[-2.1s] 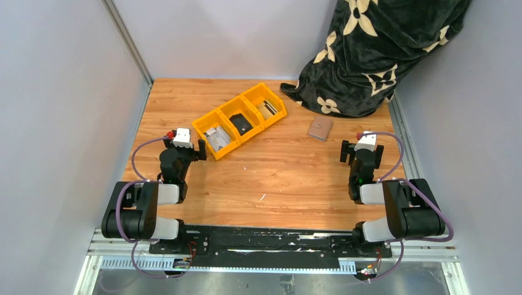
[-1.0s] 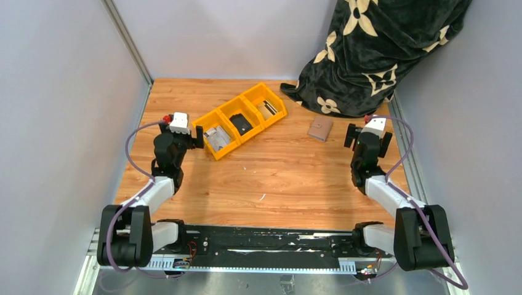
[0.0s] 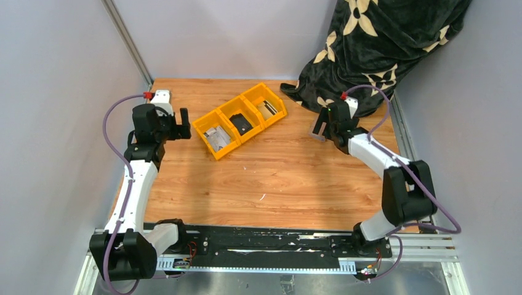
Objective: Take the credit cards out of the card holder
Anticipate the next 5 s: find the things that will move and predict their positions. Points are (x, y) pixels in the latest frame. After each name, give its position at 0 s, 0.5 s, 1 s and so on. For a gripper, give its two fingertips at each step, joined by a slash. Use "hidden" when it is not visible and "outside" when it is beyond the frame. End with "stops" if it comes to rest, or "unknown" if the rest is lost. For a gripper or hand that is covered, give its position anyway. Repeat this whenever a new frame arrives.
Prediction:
pink leather card holder: (320, 128) (320, 128) (319, 128) (313, 134) (292, 157) hidden (260, 203) stops
yellow three-compartment tray with cards: (240, 121) (240, 121) (240, 121) (240, 121) (240, 121) (240, 121) (240, 122) (239, 122) (250, 142) (260, 162) (262, 167)
robot's left gripper: (165, 123)/(189, 123) (173, 128)/(196, 130) (175, 130)/(198, 132) (173, 132)/(197, 134) (177, 136)/(199, 136) (184, 139)/(204, 139) (194, 136)/(212, 134) (202, 136)/(209, 136) (203, 141)/(208, 142) (217, 151)/(219, 152) (217, 153)/(222, 154)
robot's right gripper: (319, 128)/(339, 135) (315, 127)/(335, 132) (310, 128)/(329, 131) (303, 139)/(319, 140) (274, 172)/(288, 168) (254, 212)/(269, 198) (251, 191)/(269, 177) (268, 168)/(288, 158) (283, 159)/(304, 154) (299, 160)/(319, 159) (306, 169)/(316, 169)

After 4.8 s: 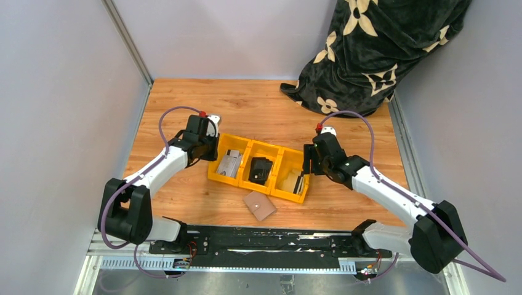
pink leather card holder: (260, 203) (260, 203) (260, 203) (260, 203) (260, 203) (260, 203) (260, 203) hidden (239, 161) (230, 155) (231, 156)
yellow three-compartment tray with cards: (261, 168) (265, 165) (270, 157) (272, 156) stops
robot's left gripper: (216, 153)/(219, 154) (221, 155)/(227, 157) (225, 153)/(229, 155) (226, 145)/(236, 149) (208, 132)/(226, 142) (200, 134)/(219, 145) (199, 134)/(218, 145) (202, 137)/(220, 149) (216, 149)/(228, 159) (221, 155)/(229, 163) (226, 160)/(226, 161)
robot's right gripper: (304, 166)/(320, 166) (311, 159)/(316, 159) (310, 143)/(317, 143) (304, 133)/(321, 133) (263, 180)/(280, 169) (253, 218)/(268, 202) (253, 214)/(269, 199) (259, 210)/(272, 198) (238, 179)/(253, 165) (225, 171)/(239, 156) (224, 173)/(240, 154)

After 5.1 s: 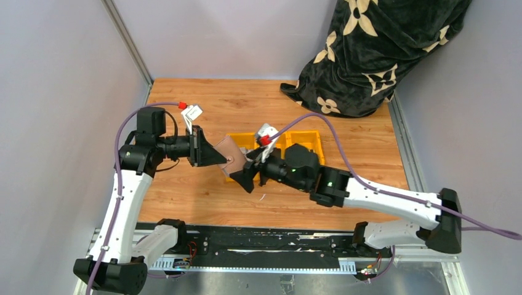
pink leather card holder: (231, 156) (230, 157) (228, 161) (229, 161) (229, 164) (225, 145) (222, 141) (221, 140) (220, 139) (222, 139) (225, 133)
robot's left gripper: (226, 159)/(226, 160) (224, 160)/(225, 161) (222, 161)/(225, 169) (223, 161)/(226, 173) (225, 166)/(226, 167) (221, 145)/(222, 146) (219, 140)/(220, 141) (219, 140)/(220, 140) (218, 139)/(219, 139) (218, 139)/(218, 139) (220, 133)/(220, 133)
robot's right gripper: (230, 173)/(245, 155) (241, 176)/(245, 164) (236, 168)/(236, 166) (241, 166)/(242, 164) (240, 169)/(242, 165) (247, 150)/(262, 140) (221, 151)/(235, 143) (220, 146)/(232, 141) (220, 144)/(224, 142) (216, 154)/(216, 154) (228, 173)/(239, 162)

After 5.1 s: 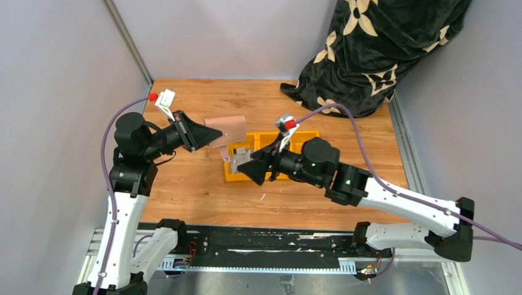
pink leather card holder: (226, 131) (226, 134) (226, 138) (226, 141) (230, 140) (227, 140) (203, 151) (209, 154) (218, 162) (227, 171) (231, 176)
robot's left gripper: (220, 133)/(221, 133) (221, 134)/(221, 135) (220, 141)/(220, 141) (220, 144)/(220, 144) (205, 129)/(219, 145) (197, 147)/(213, 176) (188, 140)/(208, 165) (184, 135)/(198, 148) (204, 155)/(204, 156) (214, 168)/(214, 168) (220, 175)/(220, 176)
robot's right gripper: (238, 166)/(249, 155) (247, 162)/(256, 152) (237, 158)/(241, 150) (235, 152)/(237, 146) (237, 144)/(238, 144) (228, 148)/(229, 148) (207, 151)/(208, 151) (216, 157)/(217, 156) (223, 169)/(225, 167) (244, 182)/(246, 174) (245, 179)/(246, 175)

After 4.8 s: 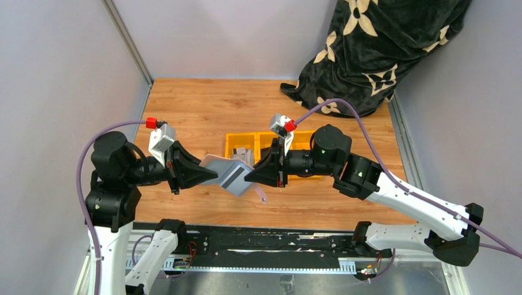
robot's left gripper: (218, 174)/(218, 175) (221, 173)/(221, 174) (219, 173)/(219, 174) (218, 172)/(218, 173) (218, 172)/(218, 172) (218, 171)/(218, 172) (218, 176)/(218, 176) (219, 181)/(218, 182) (219, 171)/(218, 195) (219, 174)/(219, 174) (220, 181)/(220, 181)
robot's right gripper: (245, 177)/(245, 175) (246, 188)/(247, 181) (249, 194)/(249, 189) (251, 183)/(251, 181) (247, 179)/(248, 174) (248, 182)/(249, 175) (246, 169)/(248, 151) (227, 182)/(226, 175) (231, 171)/(231, 171) (230, 170)/(231, 169) (220, 181)/(219, 166)

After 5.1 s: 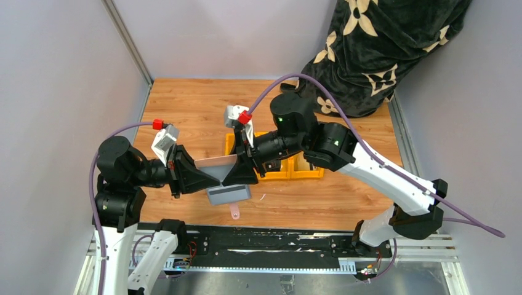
pink leather card holder: (224, 180) (225, 171) (226, 162) (222, 164) (219, 159) (227, 155) (235, 152) (234, 151) (232, 151) (233, 149) (231, 146)
robot's left gripper: (220, 182)/(220, 182) (220, 176)/(218, 202) (221, 178)/(222, 180) (220, 172)/(221, 173) (218, 168)/(222, 185) (217, 169)/(222, 191) (219, 159)/(221, 176) (218, 157)/(218, 160) (218, 152)/(218, 160) (220, 156)/(220, 156) (218, 148)/(219, 148)
robot's right gripper: (223, 184)/(222, 173) (221, 172)/(221, 172) (225, 163)/(225, 163) (221, 158)/(227, 145) (231, 159)/(231, 159) (238, 156)/(238, 156) (242, 156)/(242, 156) (241, 152)/(241, 152) (239, 154)/(239, 154) (241, 155)/(241, 155) (266, 140)/(268, 135)

